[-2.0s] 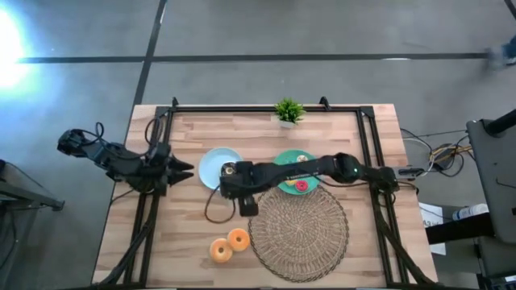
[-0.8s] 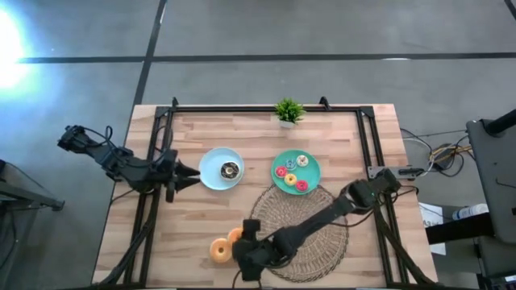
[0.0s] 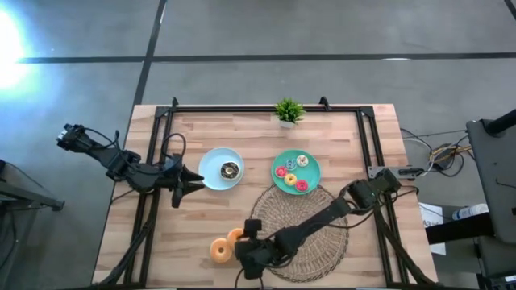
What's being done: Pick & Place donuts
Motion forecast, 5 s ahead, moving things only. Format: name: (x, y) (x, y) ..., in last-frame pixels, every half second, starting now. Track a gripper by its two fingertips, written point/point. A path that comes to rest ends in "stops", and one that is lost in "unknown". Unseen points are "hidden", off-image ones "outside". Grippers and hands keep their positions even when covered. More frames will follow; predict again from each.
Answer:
lilac-iced donut: (238, 239) (238, 240) (231, 222) (215, 188) (218, 163) (218, 164) (214, 158) (208, 147) (202, 135) (199, 125) (198, 126)
chocolate donut: (230, 171) (230, 171) (230, 171) (230, 171) (230, 171) (230, 170) (232, 169) (235, 168) (238, 166) stops
robot's left gripper: (203, 179)/(203, 185) (203, 179)/(203, 185) (200, 179)/(200, 185) (189, 167)/(190, 173) (193, 170)/(195, 176) (199, 168)/(201, 174) (198, 164)/(201, 170) (197, 162)/(201, 168) (190, 146)/(195, 151) (189, 143)/(195, 148) (192, 136)/(198, 140)
robot's right gripper: (238, 255)/(239, 239) (239, 252)/(239, 240) (229, 230)/(230, 227) (212, 196)/(212, 196) (215, 162)/(215, 162) (210, 161)/(211, 161) (213, 157)/(217, 157) (209, 145)/(211, 146) (200, 127)/(200, 127) (199, 119)/(200, 119) (197, 123)/(197, 123)

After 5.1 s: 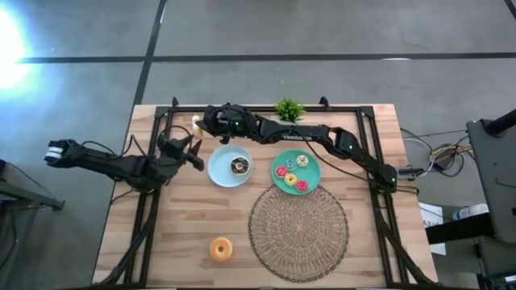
lilac-iced donut: (198, 126) (198, 126) (198, 126) (198, 127) (200, 128) (208, 139) (220, 155) (221, 160) stops
robot's left gripper: (194, 136)/(200, 140) (195, 133)/(202, 136) (198, 134)/(205, 138) (195, 131)/(202, 134) (198, 132)/(198, 133) (202, 141)/(202, 141) (217, 160)/(217, 160) (218, 164)/(218, 164) (219, 164)/(219, 165) (213, 160)/(212, 167) (209, 169)/(209, 177)
robot's right gripper: (197, 123)/(197, 123) (197, 124)/(197, 124) (197, 124)/(197, 124) (197, 124)/(197, 124) (198, 126)/(199, 128) (216, 135)/(224, 134) (237, 111)/(247, 108) (241, 117)/(250, 113) (240, 118)/(249, 114) (240, 118)/(249, 114) (238, 139)/(245, 132)

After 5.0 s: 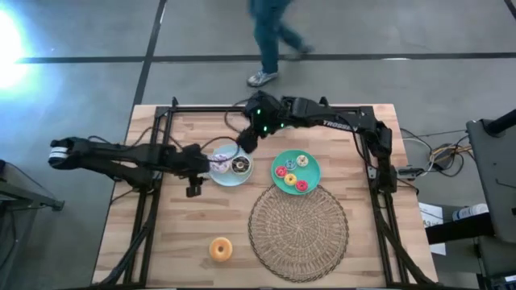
pink-iced donut: (221, 250) (221, 250) (221, 250) (221, 250) (221, 250) (224, 237) (230, 215) (236, 193) (243, 157) (246, 131) (244, 125)
robot's left gripper: (209, 169)/(209, 177) (203, 179)/(204, 187) (205, 179)/(206, 187) (206, 177)/(207, 184) (206, 177)/(208, 184) (206, 176)/(208, 183) (206, 174)/(208, 181) (205, 173)/(207, 181) (215, 148)/(218, 156) (229, 136)/(234, 144) (235, 127)/(241, 134)
robot's right gripper: (238, 139)/(245, 132) (239, 190)/(240, 178) (248, 246)/(241, 234) (232, 265)/(224, 254) (227, 266)/(220, 256) (228, 262)/(222, 252) (228, 246)/(228, 244) (236, 209)/(236, 208) (239, 153)/(239, 153) (250, 123)/(249, 123) (243, 115)/(243, 115)

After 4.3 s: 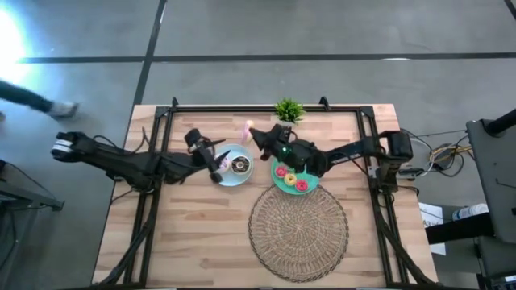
pink-iced donut: (248, 133) (245, 127) (242, 122) (240, 118) (240, 119) (240, 121) (238, 128) (233, 143) (228, 158) (227, 166) (228, 169)
robot's left gripper: (224, 140)/(229, 149) (234, 130)/(239, 137) (234, 123)/(240, 130) (231, 122)/(238, 128) (237, 124)/(243, 131) (235, 121)/(242, 128) (238, 125)/(238, 126) (232, 137)/(233, 137) (223, 166)/(223, 166) (223, 166)/(223, 166) (225, 171)/(225, 171)
robot's right gripper: (249, 132)/(249, 132) (245, 115)/(245, 116) (244, 115)/(244, 116) (244, 115)/(244, 116) (244, 116)/(244, 116) (242, 119)/(242, 119) (242, 125)/(243, 127) (259, 131)/(263, 131) (288, 117)/(294, 116) (285, 121)/(291, 121) (284, 121)/(290, 121)

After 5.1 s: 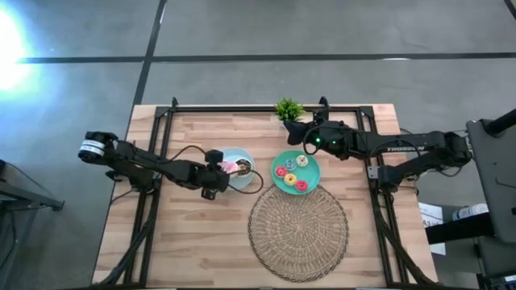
robot's left gripper: (224, 172)/(224, 172) (226, 170)/(225, 176) (222, 176)/(221, 182) (217, 176)/(216, 183) (211, 179)/(211, 186) (217, 188)/(217, 193) (214, 180)/(212, 185) (208, 168)/(207, 173) (207, 174)/(205, 178) (208, 168)/(207, 173) (207, 173)/(207, 178)
robot's right gripper: (284, 122)/(290, 122) (282, 124)/(288, 124) (282, 124)/(288, 124) (282, 126)/(288, 125) (278, 137)/(284, 135) (272, 161)/(275, 157) (297, 162)/(294, 158) (316, 161)/(312, 156) stops

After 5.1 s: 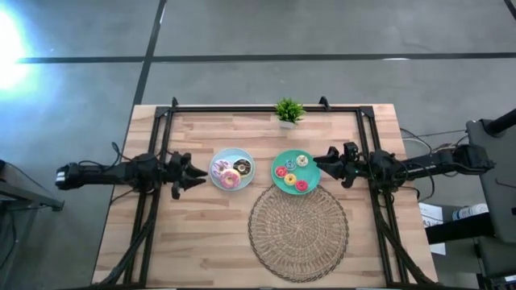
robot's left gripper: (207, 176)/(206, 180) (204, 168)/(203, 174) stops
robot's right gripper: (315, 164)/(313, 159) (315, 164)/(313, 159) (315, 164)/(313, 159) (315, 164)/(313, 159) (317, 173)/(313, 168) (324, 179)/(320, 170) (331, 184)/(327, 174) (331, 184)/(328, 174) (329, 184)/(326, 175) stops

